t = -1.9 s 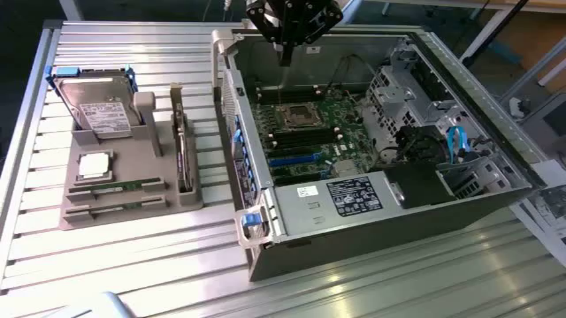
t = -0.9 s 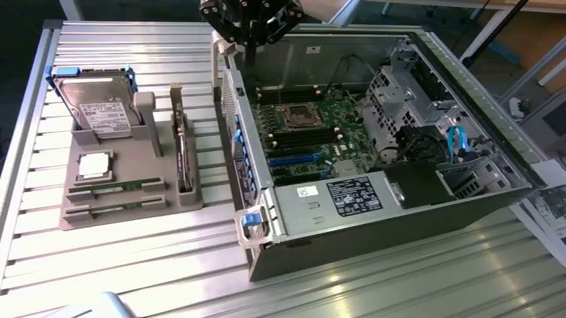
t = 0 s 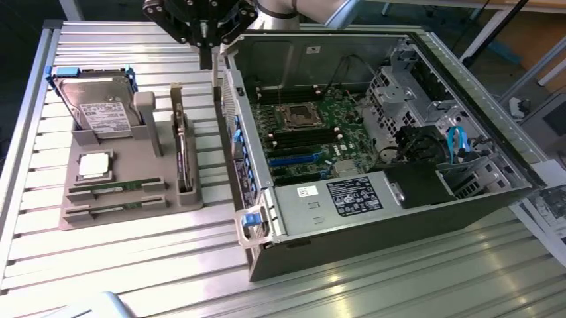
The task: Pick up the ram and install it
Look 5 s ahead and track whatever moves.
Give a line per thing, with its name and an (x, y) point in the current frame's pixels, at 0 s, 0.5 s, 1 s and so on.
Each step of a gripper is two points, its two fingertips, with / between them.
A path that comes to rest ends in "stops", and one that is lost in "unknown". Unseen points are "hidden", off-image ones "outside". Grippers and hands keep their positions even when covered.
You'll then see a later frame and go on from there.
black two-finger gripper: (203, 69)/(209, 69) (177, 70)/(183, 70) (154, 71)/(161, 71) (138, 73)/(144, 73) (121, 74)/(127, 74) (105, 76)/(111, 76) (94, 84)/(100, 84) (91, 103)/(98, 102) (89, 119)/(96, 118) (89, 126)/(96, 125) (88, 128)/(96, 127)

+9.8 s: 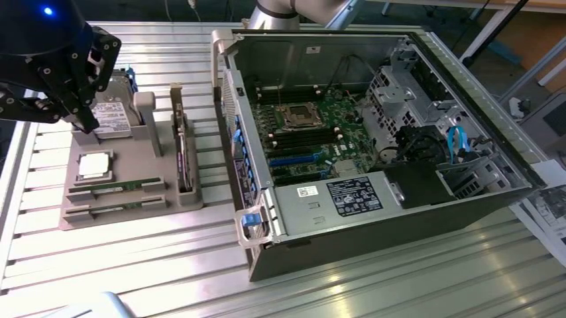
black two-finger gripper: (88, 132)/(94, 128) (88, 134)/(93, 130) (88, 135)/(92, 132) (87, 136)/(91, 133) (87, 137)/(89, 133) (86, 139)/(88, 135) (85, 140)/(87, 136) (85, 141)/(86, 137) (83, 145)/(86, 135) (82, 149)/(86, 133) (86, 156)/(90, 141)

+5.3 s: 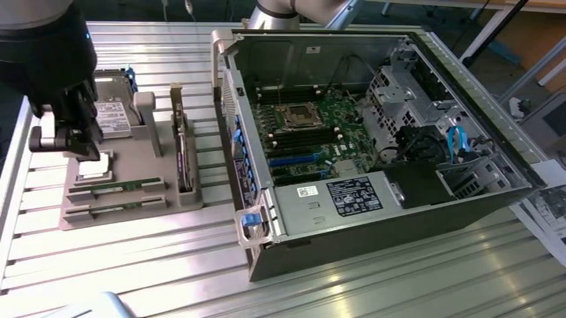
black two-finger gripper: (88, 161)/(92, 146) (92, 166)/(95, 152) (95, 172)/(97, 158) (98, 177)/(101, 164) (102, 184)/(105, 172) (105, 191)/(108, 178) (108, 194)/(110, 182) (109, 197)/(112, 185) (111, 200)/(114, 188) (113, 203)/(115, 191) (114, 205)/(116, 194)

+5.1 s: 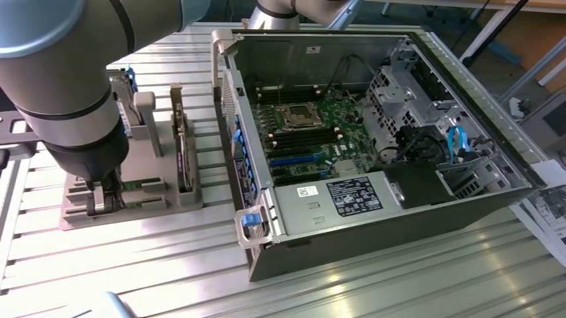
green RAM stick: (116, 207) (116, 207) (116, 207) (116, 207) (116, 207) (116, 207) (116, 207) (116, 207) (114, 205) (110, 202) (105, 195)

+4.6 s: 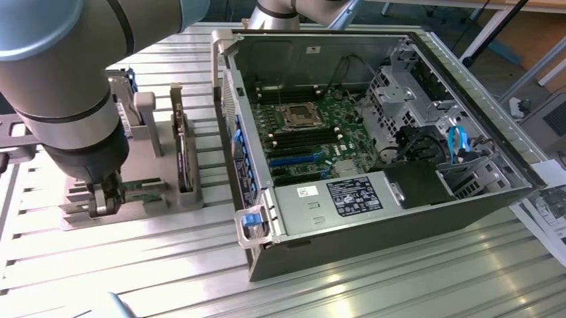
green RAM stick: (110, 201) (104, 193) (98, 185) (92, 178) (83, 165) (73, 153) (64, 136) (57, 125) (59, 122) (71, 122) (98, 121)
black two-finger gripper: (114, 203)/(115, 199) (109, 196)/(110, 191) (104, 188)/(105, 183) (99, 180)/(100, 176) (92, 168)/(93, 164) (84, 156)/(85, 151) (72, 139)/(73, 134) (64, 127)/(65, 122) (66, 125)/(67, 120) (78, 124)/(78, 119) (107, 123)/(108, 118)

